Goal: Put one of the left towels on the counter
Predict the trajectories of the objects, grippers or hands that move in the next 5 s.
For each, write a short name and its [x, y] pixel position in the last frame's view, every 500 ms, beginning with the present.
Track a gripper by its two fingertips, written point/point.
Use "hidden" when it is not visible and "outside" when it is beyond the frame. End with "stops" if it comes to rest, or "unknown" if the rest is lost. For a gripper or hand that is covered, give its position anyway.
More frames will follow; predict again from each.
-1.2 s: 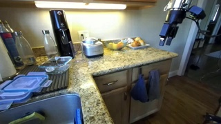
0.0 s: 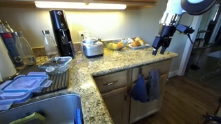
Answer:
gripper: [161, 54]/[154, 55] [158, 63]/[150, 65] [158, 64]/[150, 66] [156, 70]/[149, 74] [156, 76]/[149, 79] [156, 77]/[149, 80] [155, 81]/[148, 85] [153, 84]/[146, 87] [149, 84]/[143, 88] [147, 84]/[142, 87] [144, 85]/[143, 85]

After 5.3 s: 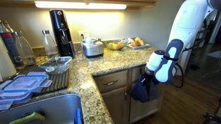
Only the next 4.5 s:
blue towel: [140, 90] [141, 90] [144, 90] [147, 88] [151, 82] [150, 73] [147, 65] [143, 56] [140, 55] [140, 56]
gripper: [144, 85]/[143, 86] [145, 85]/[144, 85] [147, 84]/[147, 84] [150, 82]/[150, 82] [153, 75]/[152, 76] [153, 63]/[153, 64] [149, 49]/[149, 49] [144, 46]/[143, 46] [139, 50]/[138, 50] [139, 49]/[136, 51]

